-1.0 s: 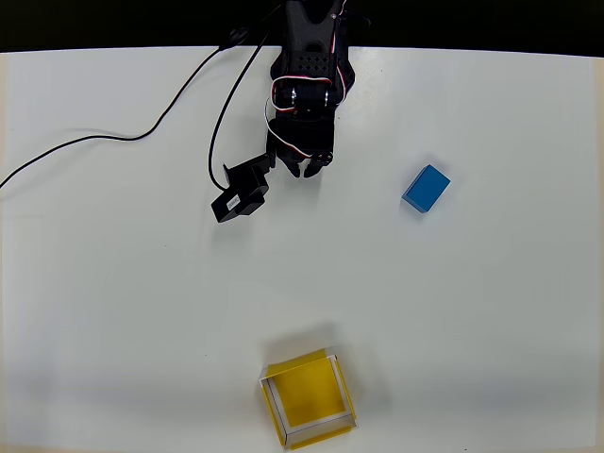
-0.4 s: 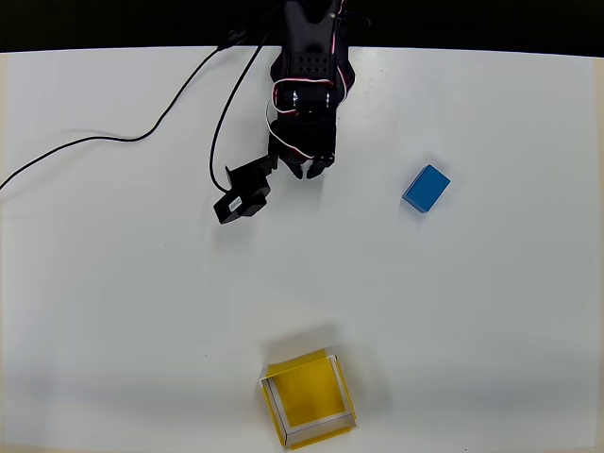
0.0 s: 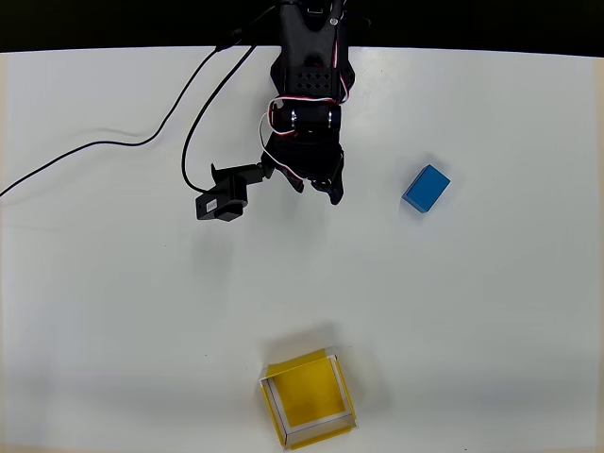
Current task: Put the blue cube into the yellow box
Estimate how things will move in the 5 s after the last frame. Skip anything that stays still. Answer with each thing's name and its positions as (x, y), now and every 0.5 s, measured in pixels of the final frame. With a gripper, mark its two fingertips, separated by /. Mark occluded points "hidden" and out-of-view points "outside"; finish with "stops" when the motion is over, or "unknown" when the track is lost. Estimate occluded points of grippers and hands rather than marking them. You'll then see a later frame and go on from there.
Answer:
blue cube: (427, 189) (427, 189) (427, 189) hidden hidden (427, 190) (397, 218) (334, 265) (294, 334) (293, 389) (308, 408)
gripper: (302, 192)/(327, 202) (337, 217)/(378, 242) (382, 198)/(429, 227) (400, 193)/(444, 221) (413, 180)/(456, 207) (414, 181)/(435, 192) (386, 208)/(408, 215) (318, 254)/(342, 262) (277, 334)/(304, 340) (273, 396)/(301, 399) (295, 420)/(321, 421)

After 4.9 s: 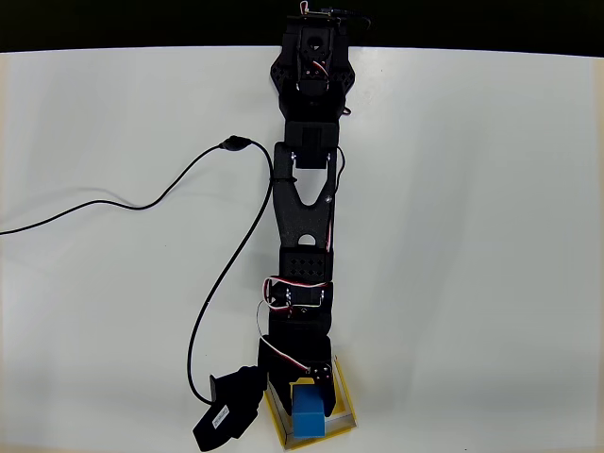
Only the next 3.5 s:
blue cube: (308, 411) (312, 400) stops
gripper: (293, 418)/(320, 420) (294, 420)/(328, 421) (288, 421)/(339, 424) (284, 342)/(312, 344) (291, 271)/(300, 271) (293, 224)/(293, 224) (297, 175)/(297, 175) (296, 175)/(296, 175)

